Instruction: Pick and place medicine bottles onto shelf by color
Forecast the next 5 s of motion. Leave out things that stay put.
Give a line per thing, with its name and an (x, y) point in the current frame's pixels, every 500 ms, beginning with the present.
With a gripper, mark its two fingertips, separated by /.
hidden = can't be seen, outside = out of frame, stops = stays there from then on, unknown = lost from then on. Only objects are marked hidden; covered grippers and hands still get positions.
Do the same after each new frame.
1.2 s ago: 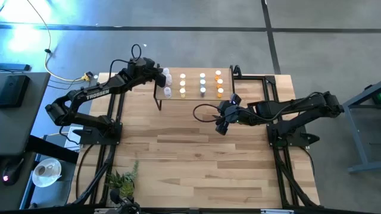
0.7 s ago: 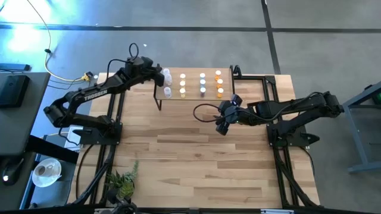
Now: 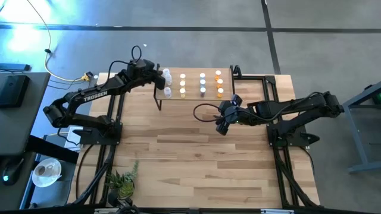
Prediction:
robot's left gripper: (162, 72)/(162, 72) (162, 73)/(162, 73) (164, 72)/(164, 72) (161, 69)/(161, 69) (158, 85)/(158, 85) (156, 110)/(156, 110) (153, 124)/(153, 124) (149, 134)/(149, 134) (150, 132)/(150, 132) stops
robot's right gripper: (214, 116)/(218, 109) (214, 116)/(218, 109) (214, 116)/(218, 109) (214, 116)/(218, 109) (226, 104)/(230, 97) (227, 114)/(230, 108) (230, 116)/(232, 109) (236, 116)/(238, 109) (236, 123)/(237, 116) (235, 125)/(236, 119) (235, 126)/(236, 119)

